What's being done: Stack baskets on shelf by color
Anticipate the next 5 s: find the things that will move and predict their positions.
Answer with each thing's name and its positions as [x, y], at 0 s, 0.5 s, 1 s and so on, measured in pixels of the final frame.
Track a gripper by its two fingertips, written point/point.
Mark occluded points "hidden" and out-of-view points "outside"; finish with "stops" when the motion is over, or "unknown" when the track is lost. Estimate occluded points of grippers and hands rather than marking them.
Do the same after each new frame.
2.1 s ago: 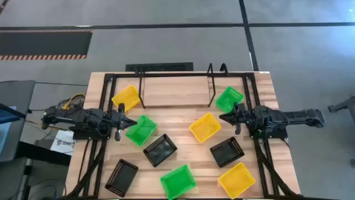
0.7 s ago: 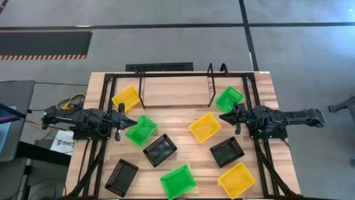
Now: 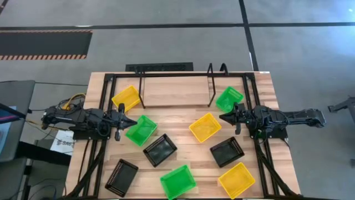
robot's left gripper: [137, 124]/[137, 124] [137, 117]/[137, 117] [136, 110]/[136, 110] [127, 96]/[127, 96] [128, 95]/[128, 95] [129, 97]/[129, 97] stops
robot's right gripper: [219, 118]/[219, 117] [219, 118]/[219, 117] [222, 112]/[222, 111] [233, 96]/[233, 95] [245, 93]/[247, 91] [246, 100]/[253, 97] [240, 101]/[247, 99] [235, 99]/[241, 97] [233, 94]/[239, 91] [231, 95]/[237, 93] [232, 92]/[238, 90]

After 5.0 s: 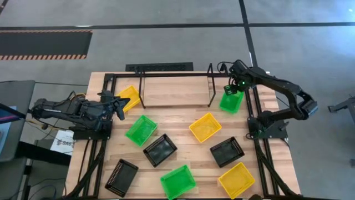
green plastic basket: [231, 100] [231, 100] [231, 101] [230, 101] [230, 100] [230, 100] [230, 100] [231, 94] [235, 84] [208, 81] [195, 82]
robot's right gripper: [232, 92]/[238, 90] [232, 96]/[238, 93] [236, 101]/[241, 97] [235, 103]/[242, 102] [234, 108]/[241, 109] [234, 109]/[241, 111] [235, 109]/[238, 110] [237, 108]/[237, 108] [244, 92]/[244, 92] [215, 83]/[215, 83] [192, 90]/[192, 90]

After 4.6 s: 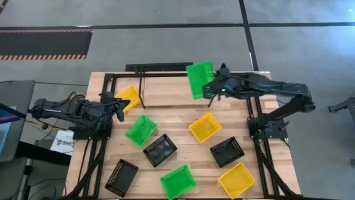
green plastic basket: [201, 81] [194, 83] [187, 85] [180, 87] [183, 84] [182, 88] stops
robot's right gripper: [208, 84]/[208, 84] [191, 91]/[191, 91] [191, 88]/[191, 88] [187, 93]/[188, 93] [190, 90]/[190, 90] [189, 95]/[189, 95] [195, 94]/[195, 94] [195, 94]/[195, 94] [188, 89]/[191, 89] [184, 86]/[190, 85] [178, 78]/[183, 77]

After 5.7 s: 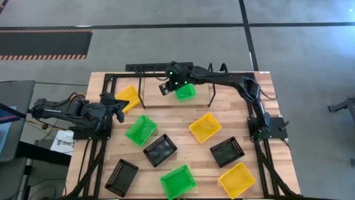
green plastic basket: [184, 88] [184, 88] [185, 87] [188, 86] [191, 86] stops
robot's right gripper: [165, 89]/[165, 89] [168, 87]/[168, 87] [168, 86]/[168, 86] [169, 88]/[169, 88] [172, 91]/[172, 91] [174, 78]/[174, 78] [195, 81]/[195, 81] [193, 86]/[193, 86] [196, 88]/[196, 88] [197, 94]/[197, 94] [188, 98]/[188, 98]

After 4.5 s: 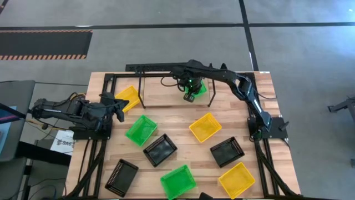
robot's right gripper: [197, 94]/[197, 94] [188, 98]/[188, 98] [189, 92]/[189, 92] [191, 85]/[191, 85] [197, 86]/[197, 86] [200, 118]/[201, 118] [200, 140]/[202, 140] [210, 139]/[217, 140] [210, 133]/[217, 135] stops

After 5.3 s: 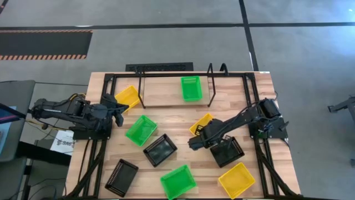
yellow plastic basket: [205, 127] [203, 126] [203, 126] [195, 118] [174, 97] [162, 84] [163, 91] [168, 92] [171, 91] stops
robot's right gripper: [212, 133]/[216, 135] [210, 131]/[214, 133] [207, 133]/[213, 135] [203, 136]/[204, 136] [181, 107]/[181, 107] [168, 83]/[168, 83] [168, 93]/[168, 93] [176, 94]/[176, 94] [180, 91]/[180, 91] [178, 90]/[178, 90] [177, 90]/[177, 90]

